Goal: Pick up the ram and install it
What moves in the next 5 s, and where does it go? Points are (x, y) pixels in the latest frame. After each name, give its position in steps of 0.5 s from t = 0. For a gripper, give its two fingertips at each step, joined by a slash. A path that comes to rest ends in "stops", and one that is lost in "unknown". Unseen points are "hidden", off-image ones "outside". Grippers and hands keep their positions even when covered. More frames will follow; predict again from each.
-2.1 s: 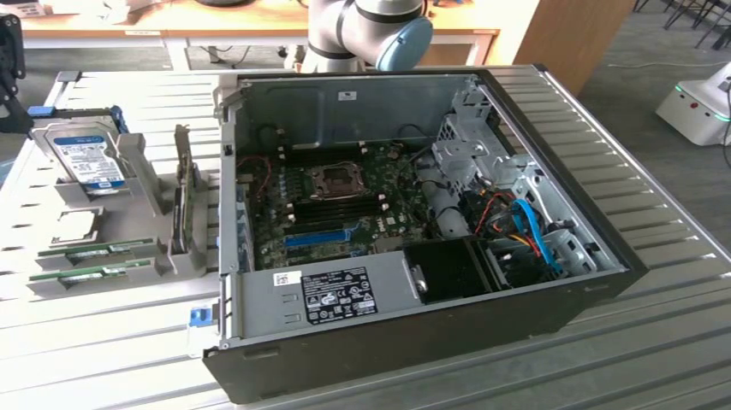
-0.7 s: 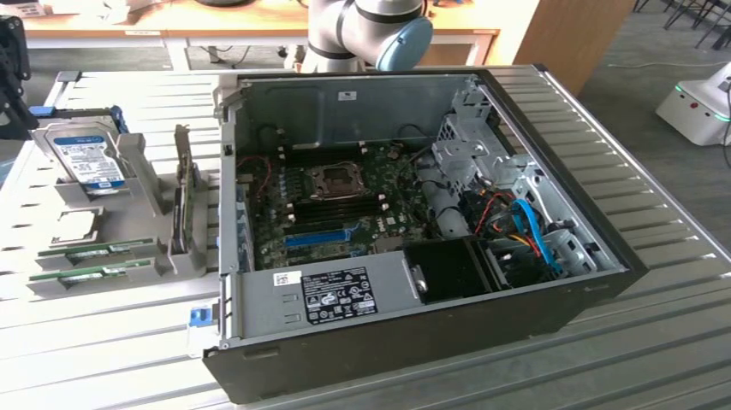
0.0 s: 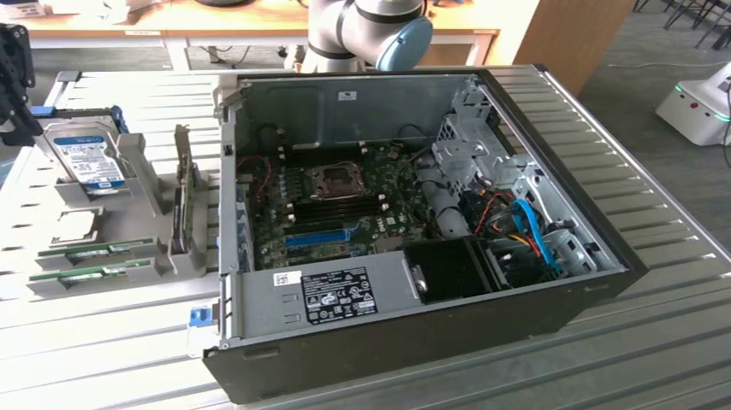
black two-finger robot gripper: (21, 146)/(39, 134) (23, 149)/(42, 138) (26, 152)/(44, 141) (27, 155)/(46, 143) (29, 157)/(47, 146) (31, 160)/(49, 148) (34, 164)/(52, 152) (37, 167)/(54, 156) (39, 171)/(57, 160) (43, 176)/(60, 164) (47, 180)/(63, 169)

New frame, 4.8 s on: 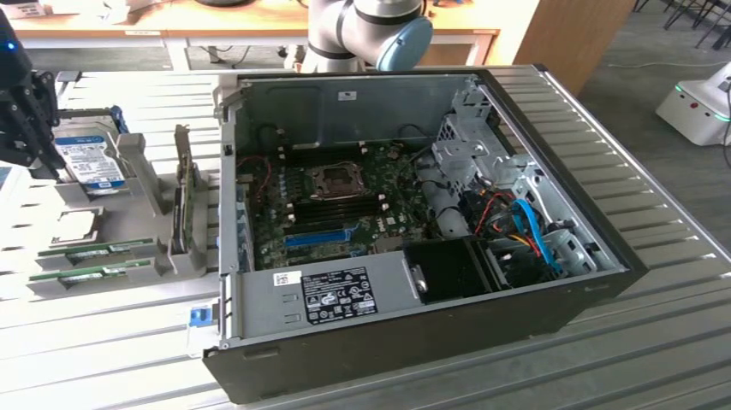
black two-finger robot gripper: (46, 179)/(62, 167) (48, 182)/(64, 171) (51, 185)/(67, 174) (54, 189)/(70, 177) (56, 192)/(72, 180) (58, 196)/(74, 183) (60, 199)/(76, 186) (62, 202)/(78, 188) (65, 205)/(80, 191) (68, 208)/(83, 194) (70, 211)/(85, 198)

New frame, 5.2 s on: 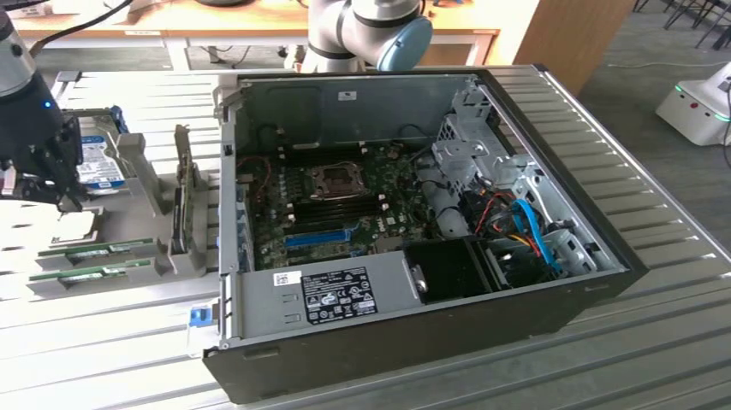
black two-finger robot gripper: (71, 212)/(86, 199) (72, 214)/(87, 202) (73, 216)/(88, 204) (74, 217)/(89, 204) (74, 218)/(89, 205) (73, 220)/(88, 207) (73, 222)/(88, 210) (72, 225)/(87, 212) (71, 227)/(86, 214) (70, 230)/(85, 217) (70, 234)/(84, 221)

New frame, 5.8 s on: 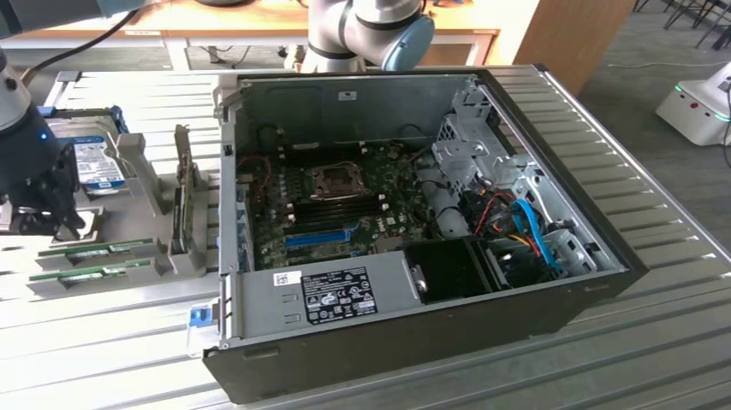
black two-finger robot gripper: (69, 240)/(82, 227) (68, 243)/(82, 230) (68, 246)/(81, 233) (67, 250)/(81, 235) (65, 253)/(79, 239) (65, 254)/(79, 240) stops

